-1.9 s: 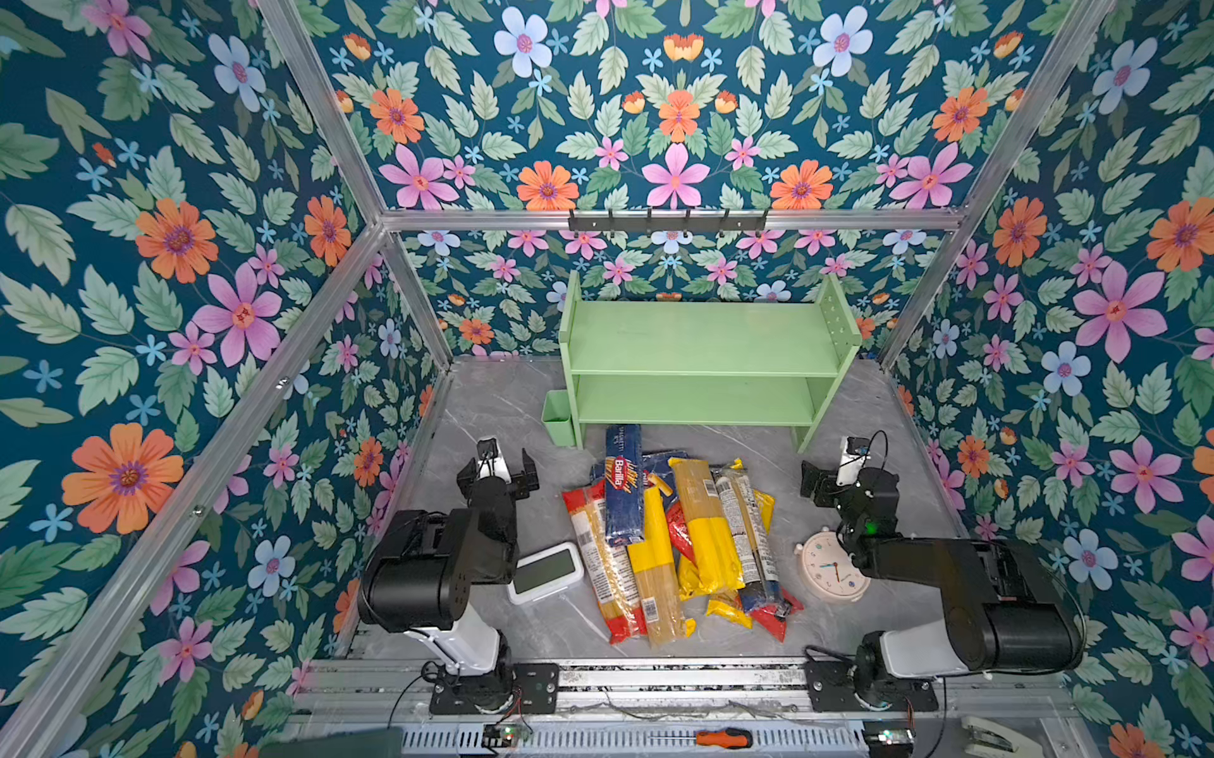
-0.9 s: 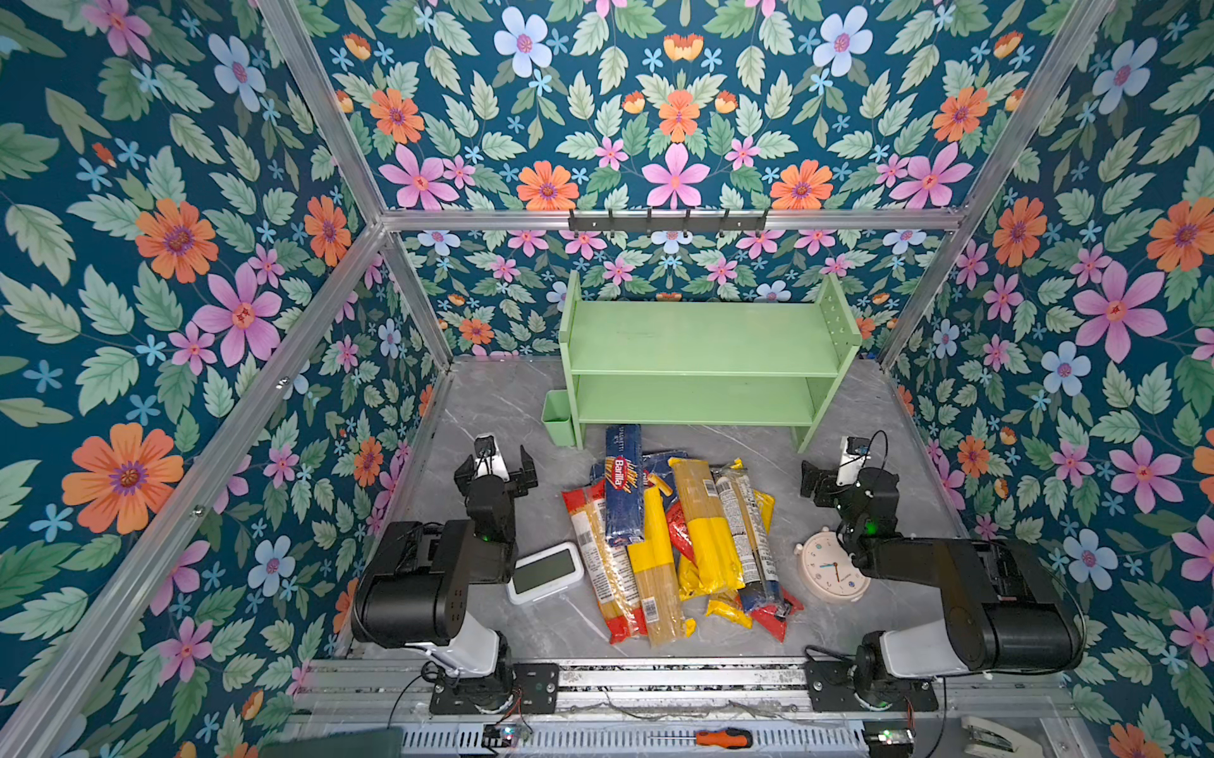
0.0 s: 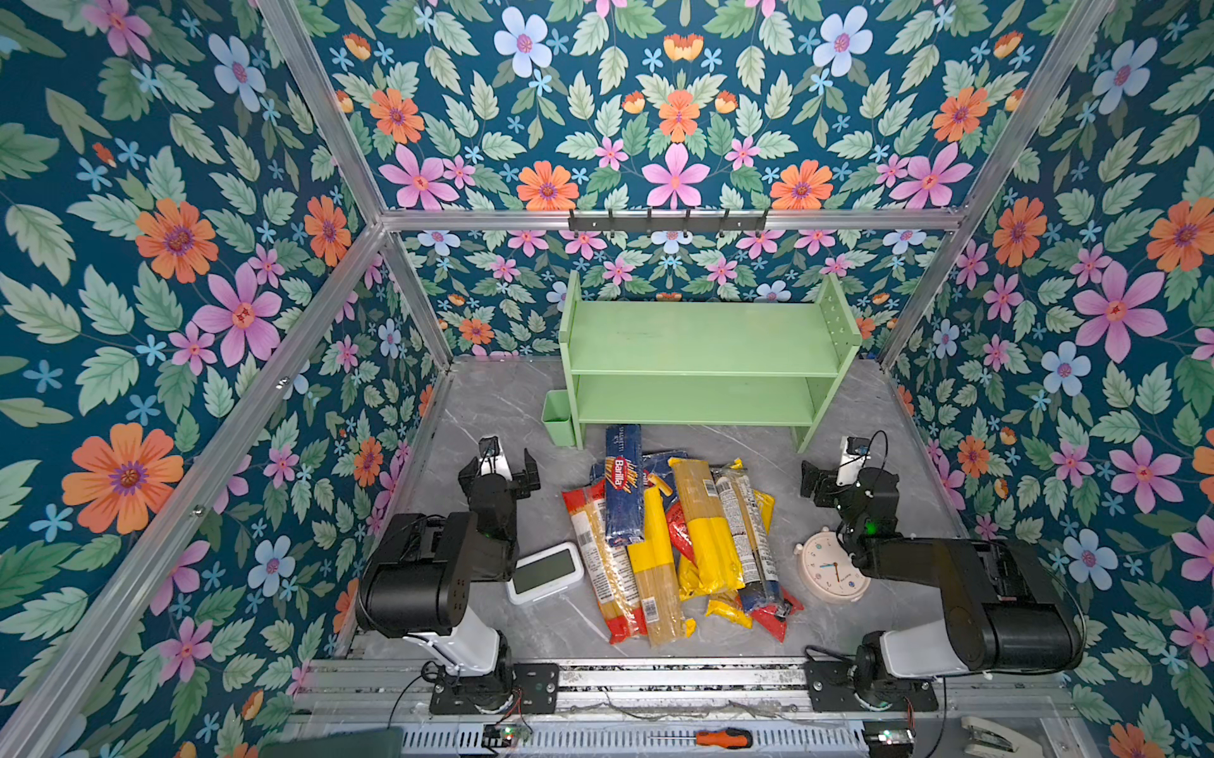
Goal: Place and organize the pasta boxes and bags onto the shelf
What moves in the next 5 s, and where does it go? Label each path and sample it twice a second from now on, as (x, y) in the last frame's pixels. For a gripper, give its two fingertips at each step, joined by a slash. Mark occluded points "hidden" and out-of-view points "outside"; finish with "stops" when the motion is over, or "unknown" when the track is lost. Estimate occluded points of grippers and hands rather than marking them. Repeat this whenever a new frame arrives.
robot's left gripper: (466, 455)/(513, 448) (466, 455)/(513, 448) (466, 456)/(513, 448) (470, 454)/(515, 449) (466, 420)/(510, 410) (532, 453)/(571, 445) (568, 479)/(610, 472) (591, 492)/(632, 489) (609, 497)/(650, 495) (613, 507)/(657, 506) (610, 514)/(654, 512)
robot's right gripper: (805, 464)/(850, 467) (805, 464)/(850, 467) (805, 464)/(850, 467) (804, 464)/(850, 467) (814, 438)/(863, 448) (808, 453)/(854, 471) (758, 491)/(807, 497) (749, 501)/(799, 505) (754, 506)/(805, 509) (754, 511)/(805, 513) (766, 509)/(817, 512)

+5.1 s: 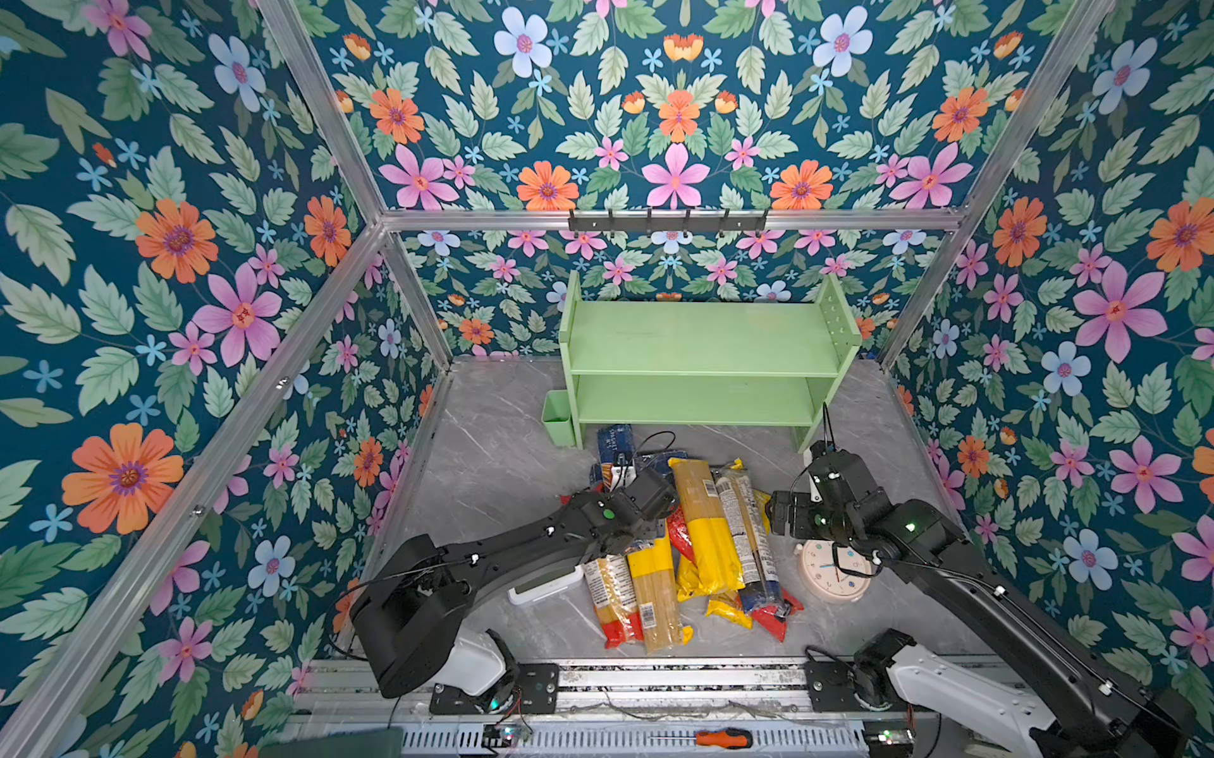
narrow blue spaghetti box: (622, 485) (620, 491) (618, 497) (614, 499) (607, 502) (603, 502) (598, 500) (592, 496) (585, 489) (582, 470) (586, 449)
robot's left gripper: (612, 515)/(653, 512) (625, 512)/(642, 511) (619, 519)/(635, 520) (614, 515)/(631, 518) (603, 519)/(619, 523) (604, 516)/(620, 521) (590, 516)/(607, 522) (581, 512)/(599, 517) (577, 514)/(594, 519) (569, 493)/(586, 497) (577, 473)/(593, 476)

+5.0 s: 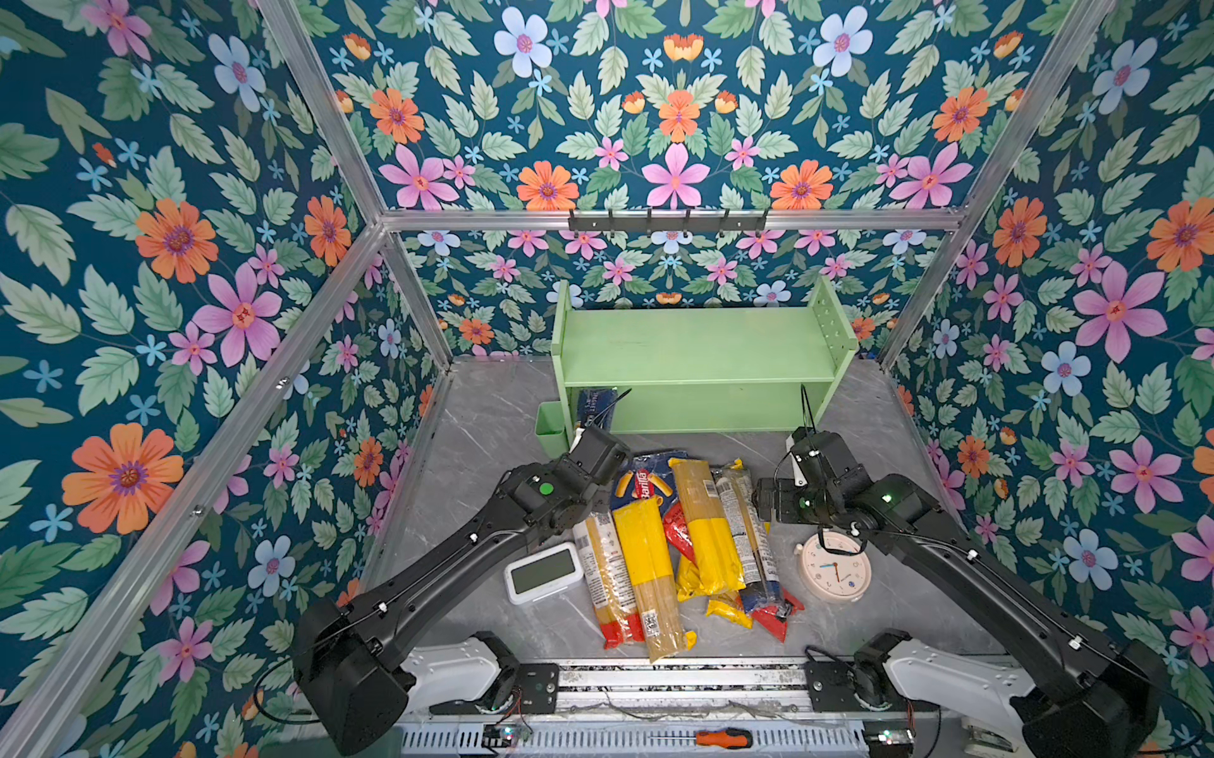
narrow blue spaghetti box: (586, 449) (596, 434) (599, 426) (601, 420) (601, 412) stops
robot's left gripper: (577, 473)/(593, 476) (587, 462)/(603, 464) (592, 456)/(608, 459) (594, 446)/(609, 448) (597, 429)/(611, 431) (589, 420)/(607, 423) (580, 416)/(611, 419) (577, 435)/(618, 440) (556, 460)/(602, 463) (538, 476)/(586, 475) (527, 481)/(575, 477)
robot's right gripper: (753, 499)/(803, 501) (753, 498)/(804, 499) (759, 496)/(810, 497) (764, 497)/(816, 498) (775, 495)/(827, 498) (778, 493)/(831, 496) (778, 492)/(831, 495) (774, 499)/(826, 503) (742, 537)/(792, 534) (705, 569)/(755, 558) (701, 576)/(752, 569)

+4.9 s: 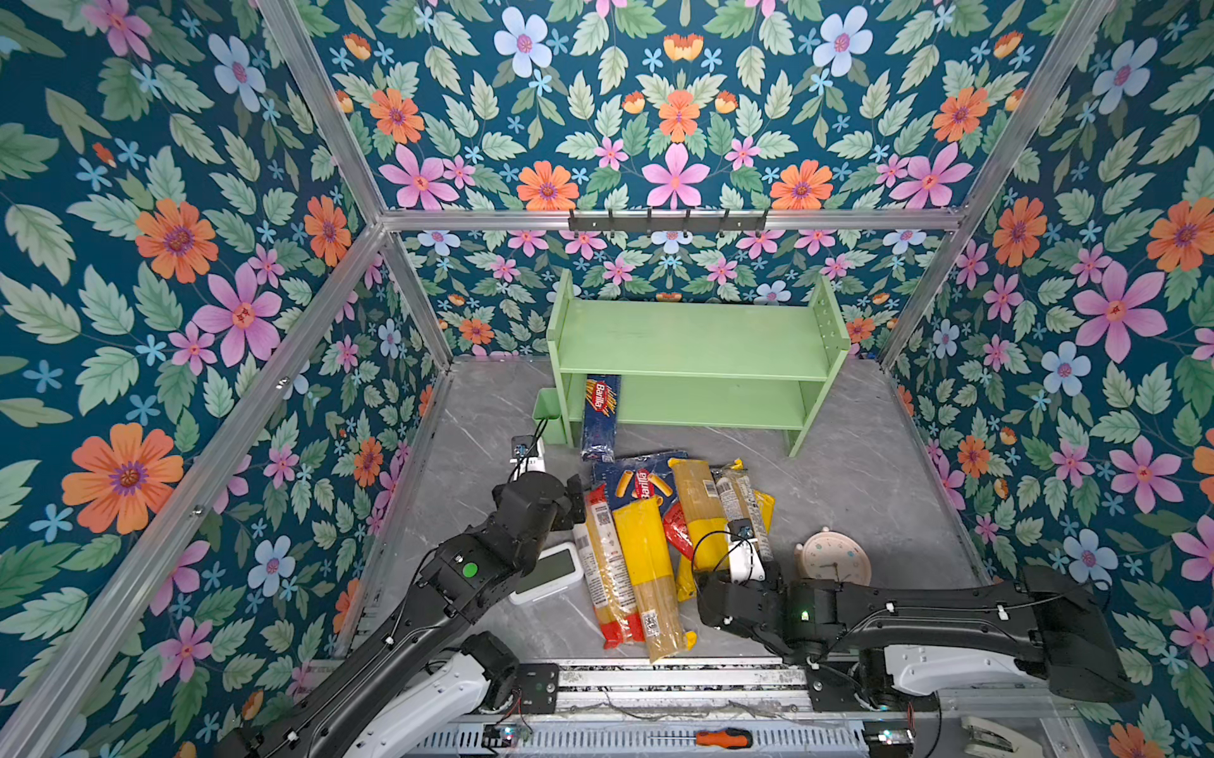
yellow spaghetti bag: (706, 525) (706, 525) (706, 525) (706, 525) (706, 525) (708, 521) (729, 495) (769, 455) (762, 430) (760, 410) (758, 397)
robot's left gripper: (528, 480)/(576, 476) (523, 485)/(572, 481) (524, 487)/(573, 482) (523, 488)/(572, 483) (520, 486)/(569, 481) (521, 484)/(570, 480) (520, 481)/(570, 477) (533, 471)/(582, 469) (543, 461)/(592, 461) stops
robot's right gripper: (698, 575)/(749, 566) (698, 580)/(747, 570) (695, 577)/(744, 567) (706, 570)/(734, 565) (707, 570)/(727, 566) (707, 566)/(727, 561) (729, 539)/(750, 534) (767, 494)/(788, 494) (759, 459)/(779, 460) (759, 438)/(779, 439) (754, 423)/(773, 424)

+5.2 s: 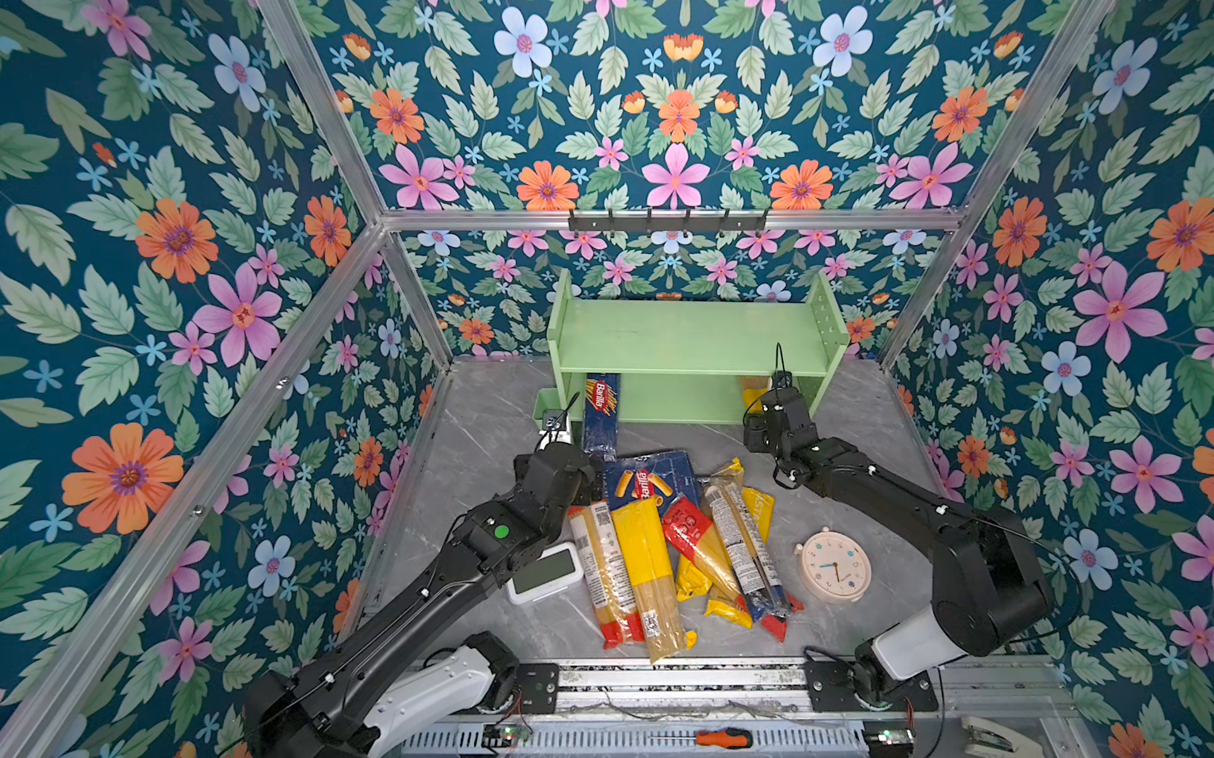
clear and navy spaghetti bag: (744, 548) (744, 548) (744, 548) (744, 548) (744, 548) (744, 548) (744, 547) (745, 545) (750, 543) (753, 540) (747, 518)
robot's left gripper: (544, 454)/(593, 455) (543, 453)/(592, 454) (540, 462)/(592, 463) (595, 491)/(644, 502) (622, 506)/(672, 527) (614, 503)/(664, 523) (612, 501)/(663, 521) (611, 501)/(662, 519) stops
robot's right gripper: (751, 421)/(781, 422) (752, 422)/(798, 427) (747, 500)/(797, 502) (747, 552)/(798, 550) (740, 570)/(792, 567) (745, 579)/(796, 577) (735, 589)/(783, 586) (732, 594)/(780, 588) (755, 593)/(776, 590) (757, 591)/(776, 587) (748, 582)/(767, 577)

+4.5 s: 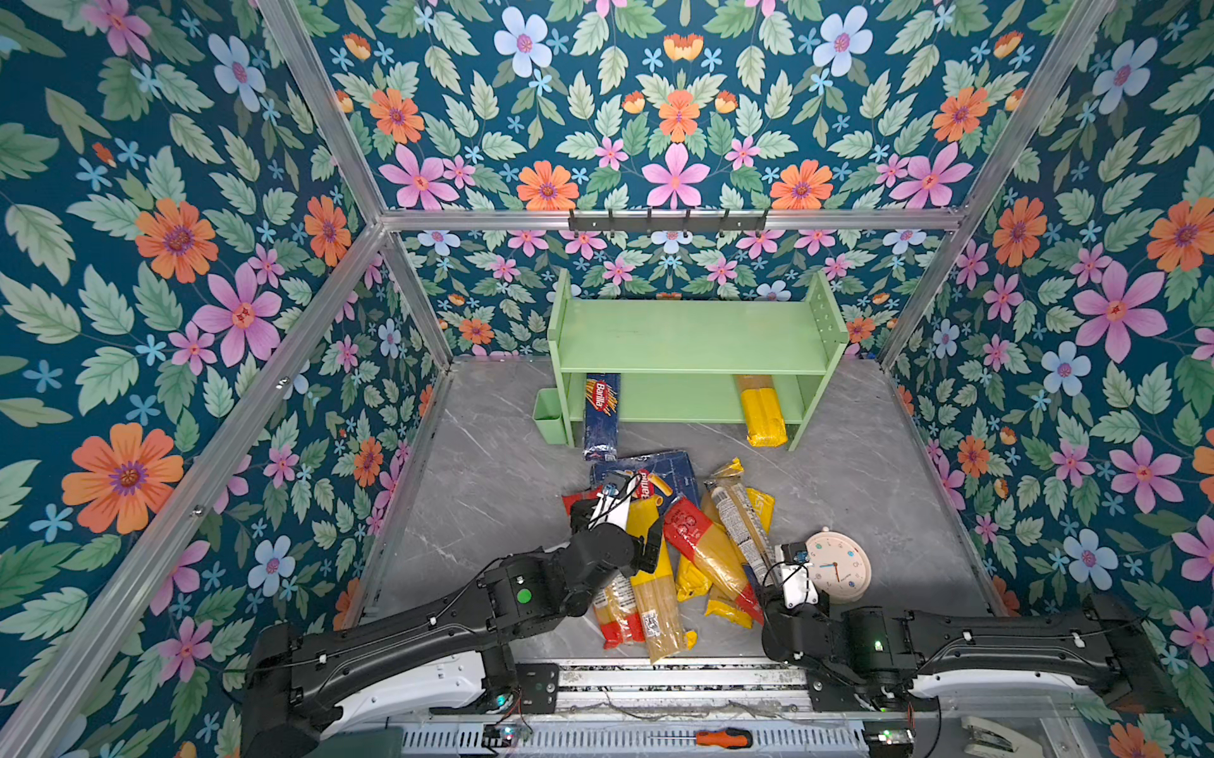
clear and navy spaghetti bag: (753, 542) (747, 519) (742, 496) (731, 469) (722, 438) (715, 417) (715, 403) stops
robot's left gripper: (610, 501)/(661, 519) (602, 500)/(654, 517) (597, 498)/(651, 515) (593, 500)/(646, 516) (591, 496)/(644, 514) (590, 491)/(644, 510) (581, 490)/(636, 507) (582, 490)/(637, 507) (582, 492)/(636, 509) (584, 494)/(638, 510) (609, 489)/(662, 505)
robot's right gripper: (757, 592)/(776, 588) (748, 583)/(767, 577) (749, 557)/(769, 551) (735, 511)/(755, 506) (723, 473)/(743, 470) (711, 449)/(730, 447) (715, 429)/(733, 429) (707, 418)/(742, 418) (706, 436)/(745, 437) (718, 503)/(759, 499) (746, 561)/(787, 556)

